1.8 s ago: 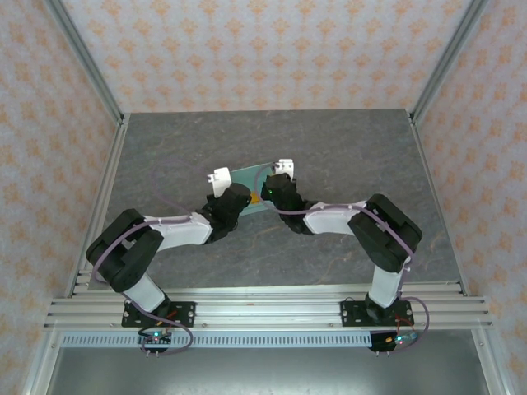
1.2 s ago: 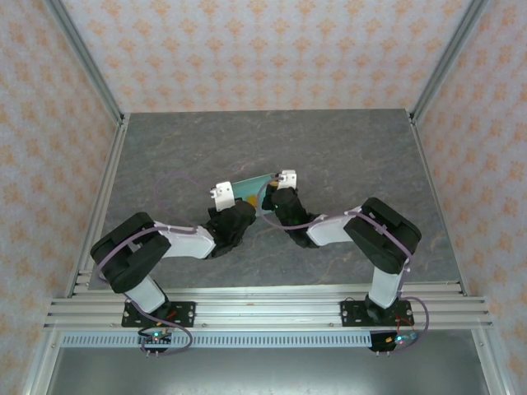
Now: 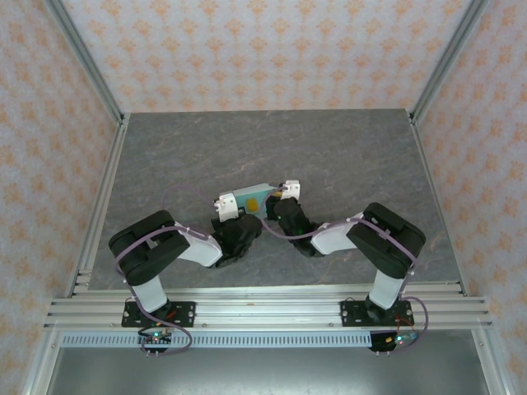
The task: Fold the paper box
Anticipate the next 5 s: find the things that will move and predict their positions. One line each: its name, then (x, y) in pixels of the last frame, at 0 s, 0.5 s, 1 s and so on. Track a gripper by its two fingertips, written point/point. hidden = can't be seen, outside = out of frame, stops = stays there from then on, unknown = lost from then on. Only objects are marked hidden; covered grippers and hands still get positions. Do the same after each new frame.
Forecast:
robot's left gripper: (224, 201)/(225, 201) (221, 202)/(221, 202) (220, 202)/(220, 202) (220, 202)/(221, 202) (216, 206)/(223, 205) (210, 212)/(227, 210) (192, 210)/(215, 207) (203, 195)/(225, 194) (207, 199)/(228, 198) (207, 184)/(230, 182) (225, 183)/(246, 182)
robot's right gripper: (272, 194)/(277, 194) (276, 205)/(288, 204) (273, 164)/(289, 164) (261, 174)/(277, 173) (264, 184)/(279, 183) (264, 185)/(279, 185) (265, 187)/(279, 186) (265, 190)/(280, 189) (266, 190)/(280, 188) (265, 186)/(280, 184) (264, 218)/(278, 221)

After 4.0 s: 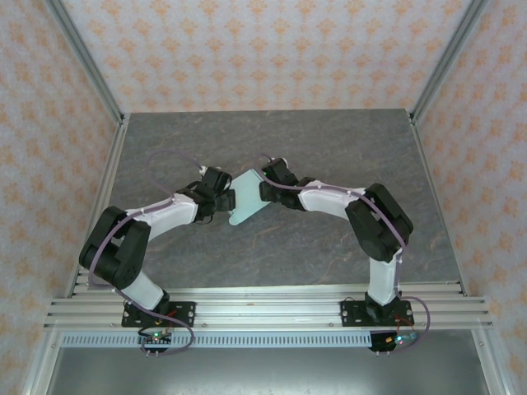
mint green paper box: (248, 197) (249, 197) (250, 198) (251, 198) (250, 198) (251, 196) (262, 194) (269, 195) (271, 194) (271, 192) (273, 190)
robot's left gripper: (207, 198)/(228, 198) (208, 180)/(232, 178) (226, 183)/(247, 182) (229, 197)/(248, 194) (227, 193)/(242, 190) (229, 193)/(239, 190) (240, 195)/(250, 191) (250, 199)/(262, 196) (222, 192)/(243, 193) (246, 202)/(267, 217) (259, 200)/(271, 209)
robot's right gripper: (266, 189)/(280, 188) (265, 187)/(281, 184) (262, 217)/(276, 220) (267, 203)/(277, 207) (266, 201)/(270, 204) (268, 198)/(268, 198) (271, 187)/(271, 187) (278, 186)/(278, 186) (276, 184)/(276, 184) stops

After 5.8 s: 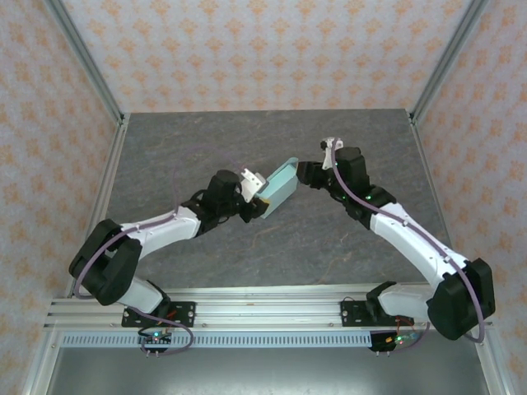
mint green paper box: (277, 188) (270, 195) (273, 207) stops
robot's left gripper: (260, 194)/(267, 201) (250, 197)/(253, 207) (255, 204)/(257, 214) (255, 204)/(257, 214) (255, 204)/(257, 213) (255, 199)/(257, 210) (257, 199)/(260, 209) (256, 199)/(259, 209) (256, 199)/(258, 209) (253, 196)/(257, 209) (250, 194)/(257, 210)
robot's right gripper: (300, 165)/(313, 165) (302, 181)/(313, 172) (298, 193)/(303, 185) (300, 194)/(302, 191) (300, 191)/(301, 191) (299, 186)/(299, 186) (301, 188)/(301, 188) (300, 188)/(300, 188) (301, 189)/(301, 189) stops

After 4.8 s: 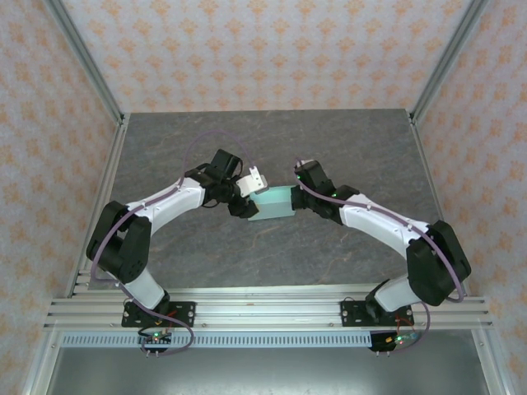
robot's left gripper: (251, 195)/(257, 209) (249, 193)/(257, 210) (244, 192)/(254, 208) (239, 192)/(246, 197) (245, 194)/(246, 195) (247, 193)/(247, 193) (248, 190)/(248, 190) (249, 190)/(249, 190) (249, 190)/(249, 190) (246, 193)/(246, 193) (235, 194)/(247, 194)

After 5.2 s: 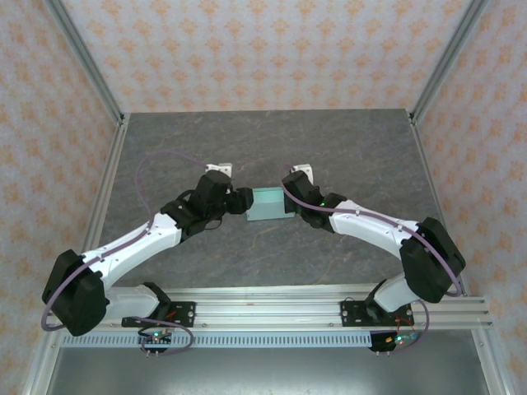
robot's left gripper: (233, 193)/(249, 193) (240, 190)/(255, 186) (246, 191)/(256, 188) (248, 194)/(256, 192) (248, 195)/(256, 193) (248, 195)/(256, 193) (247, 195)/(256, 193) (248, 197)/(257, 195) (246, 201)/(256, 199) (241, 200)/(256, 199) (247, 202)/(256, 200)
robot's right gripper: (297, 193)/(297, 193) (297, 193)/(297, 193) (299, 193)/(299, 193) (298, 195)/(301, 194) (292, 194)/(302, 193) (292, 185)/(305, 183) (296, 184)/(308, 184) (296, 190)/(308, 190) (296, 193)/(306, 194) stops

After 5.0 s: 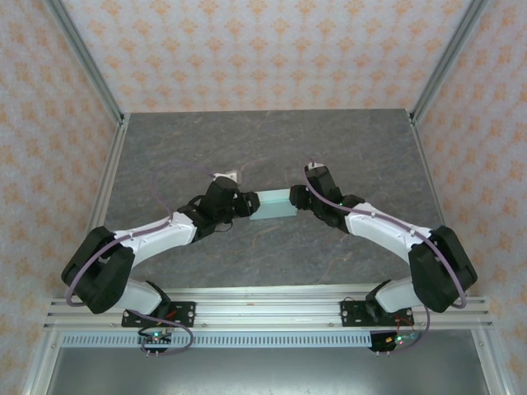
robot's right gripper: (295, 193)/(304, 193) (295, 191)/(303, 191) (294, 191)/(301, 191) (293, 191)/(300, 191) (294, 191)/(301, 191) (294, 191)/(301, 191) (295, 189)/(304, 189) (294, 187)/(305, 187) (294, 188)/(299, 190) (295, 187)/(297, 187) (295, 183)/(297, 184)

